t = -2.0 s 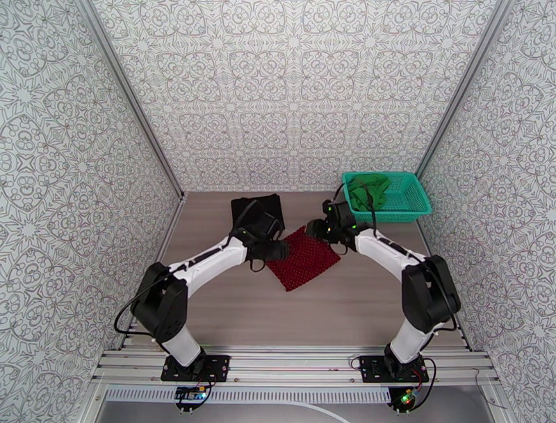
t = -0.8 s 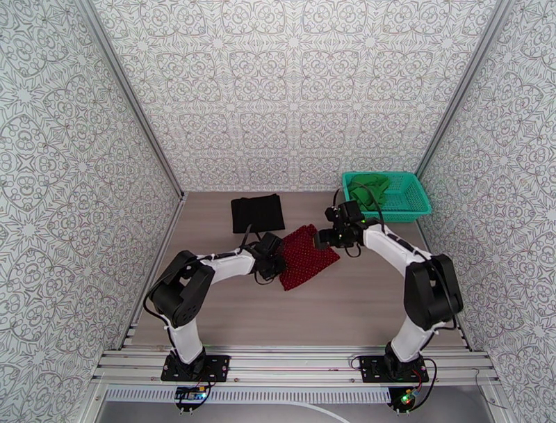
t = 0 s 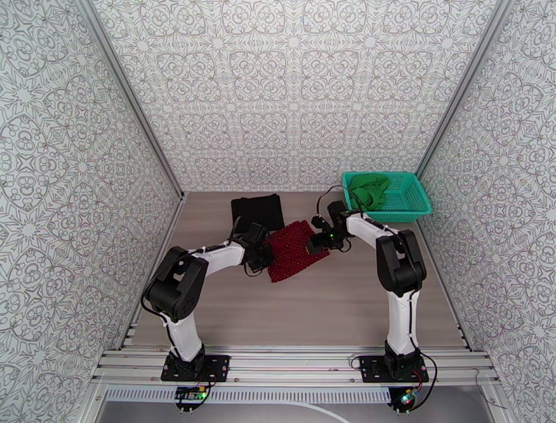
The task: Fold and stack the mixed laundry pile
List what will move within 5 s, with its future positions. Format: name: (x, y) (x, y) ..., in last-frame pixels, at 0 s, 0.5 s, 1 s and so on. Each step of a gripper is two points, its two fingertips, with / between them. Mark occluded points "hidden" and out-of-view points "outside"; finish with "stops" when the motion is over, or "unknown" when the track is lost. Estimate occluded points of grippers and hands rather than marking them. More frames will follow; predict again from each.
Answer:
red polka-dot garment: (295, 250) (295, 250) (293, 249) (283, 235) (267, 212) (261, 207) (259, 209) stops
left gripper: (273, 258)/(269, 260) (273, 258)/(269, 260) (273, 258)/(269, 260) (264, 241)/(261, 243) (249, 212)/(246, 214) (245, 204)/(242, 206) (244, 203)/(241, 206) (247, 198)/(238, 202) (241, 210)/(227, 212) (245, 230)/(227, 231) (256, 248)/(236, 248)
right gripper: (308, 250)/(321, 248) (308, 245)/(319, 246) (308, 245)/(315, 245) (301, 233)/(305, 233) (289, 212)/(293, 213) (281, 207)/(285, 209) (276, 209)/(280, 211) (268, 208)/(278, 211) (320, 178)/(331, 182) (351, 174)/(363, 178) (351, 191)/(362, 194)

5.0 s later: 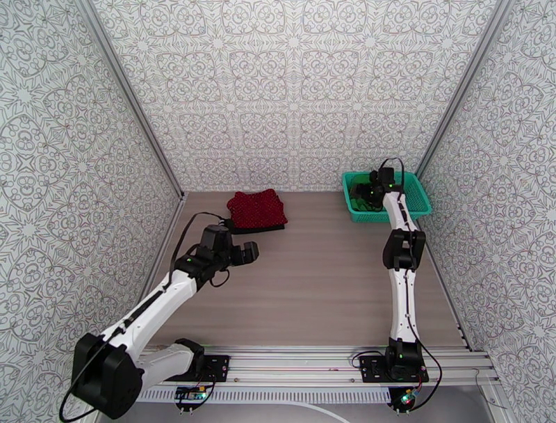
green garment: (368, 192) (368, 192) (372, 175) (326, 187) (285, 213) (281, 219) (286, 218) (285, 224) (262, 253) (249, 281) (269, 283)
left gripper: (256, 248)/(236, 248) (259, 246)/(239, 246) (259, 243)/(239, 243) (253, 242)/(228, 241) (258, 274)/(234, 266) (264, 285)/(246, 274) (264, 266)/(253, 259) (255, 251)/(250, 246) (211, 245)/(205, 241) (217, 254)/(213, 252) (246, 260)/(241, 259)
right gripper: (351, 191)/(362, 194) (359, 190)/(364, 192) (369, 156)/(371, 160) (328, 150)/(331, 154) (288, 167)/(292, 169) (284, 174)/(288, 175) (290, 178)/(294, 179) (297, 189)/(301, 191) (311, 227)/(314, 230) (297, 269)/(301, 267) (347, 267)/(358, 262)

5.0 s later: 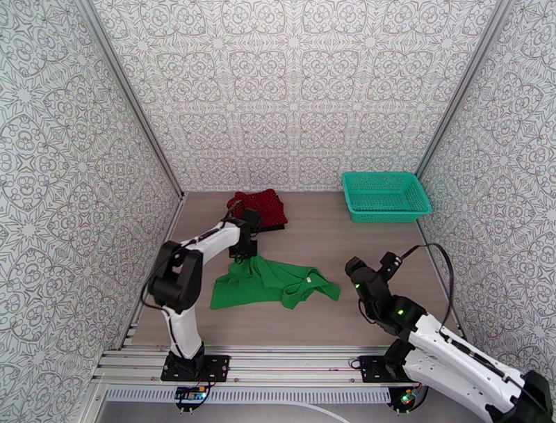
green garment: (269, 283) (269, 282) (268, 281) (268, 280) (276, 275) (285, 268) stops
left gripper: (246, 260)/(241, 259) (247, 258)/(241, 257) (247, 255)/(242, 254) (248, 254)/(242, 253) (247, 249)/(241, 249) (252, 242)/(246, 241) (255, 238)/(243, 234) (237, 268)/(227, 266) (226, 288)/(218, 289) (224, 286)/(220, 288) (216, 278)/(213, 281)
right gripper: (347, 267)/(358, 262) (326, 283)/(332, 276) (304, 298)/(306, 291) (291, 301)/(291, 295) (310, 262)/(312, 259) (322, 237)/(326, 235) (320, 231)/(331, 232) (326, 245)/(338, 245) (326, 259)/(340, 258) (324, 264)/(338, 262) (319, 275)/(333, 271)

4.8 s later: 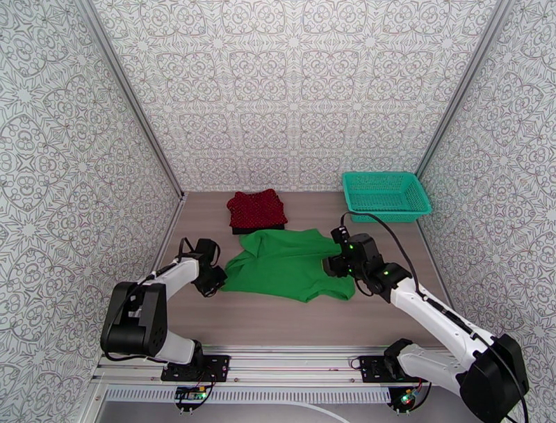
green garment: (289, 265) (278, 266) (263, 268) (260, 269) (255, 266) (248, 262) (254, 228) (260, 194) (262, 209) (264, 250) (264, 266)
left gripper: (223, 285)/(221, 288) (204, 267)/(203, 271) (187, 260)/(185, 264) (183, 259)/(181, 263) (179, 250)/(177, 253) (175, 238)/(172, 240) (173, 210)/(171, 213) (172, 182)/(169, 185) (186, 214)/(183, 217) (199, 277)/(197, 280) (201, 301)/(198, 304)
right gripper: (322, 266)/(336, 265) (315, 287)/(328, 281) (300, 322)/(308, 308) (295, 326)/(298, 317) (302, 308)/(304, 303) (311, 288)/(314, 284) (324, 245)/(327, 241) (338, 202)/(340, 198) (342, 218)/(343, 214) (332, 268)/(334, 265) (325, 284)/(328, 280)

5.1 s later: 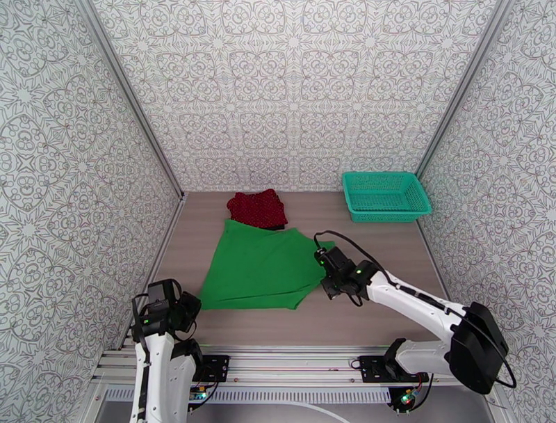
green garment: (263, 268) (267, 272) (270, 277) (272, 278) (272, 279) stops
left gripper: (201, 305)/(198, 308) (200, 307)/(198, 311) (200, 310)/(197, 314) (200, 311)/(198, 314) (201, 311)/(198, 314) (201, 311)/(198, 314) (201, 307)/(199, 311) (206, 297)/(203, 301) (212, 286)/(208, 291) (216, 277)/(210, 283) (219, 278)/(211, 284)
right gripper: (324, 285)/(327, 282) (322, 302)/(327, 295) (321, 319)/(327, 308) (291, 332)/(298, 320) (282, 334)/(289, 323) (284, 332)/(287, 327) (287, 330)/(289, 327) (290, 320)/(293, 316) (293, 310)/(296, 307) (293, 308)/(297, 303) (295, 308)/(302, 299)

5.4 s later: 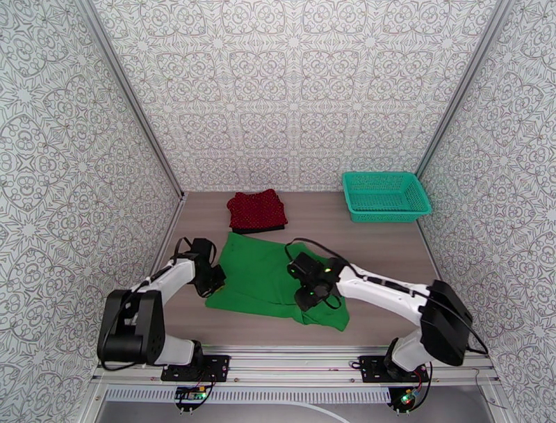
left gripper: (224, 285)/(215, 288) (224, 284)/(216, 289) (223, 281)/(215, 288) (218, 229)/(210, 232) (228, 222)/(220, 225) (239, 229)/(231, 232) (237, 230)/(231, 233) (235, 232)/(232, 234) stops
right gripper: (300, 306)/(308, 296) (318, 314)/(326, 304) (322, 311)/(331, 303) (311, 279)/(321, 272) (308, 272)/(318, 265) (308, 273)/(317, 266) (307, 272)/(317, 266) (301, 258)/(310, 252) (294, 246)/(302, 244) (296, 247)/(301, 245) (299, 248)/(301, 246)

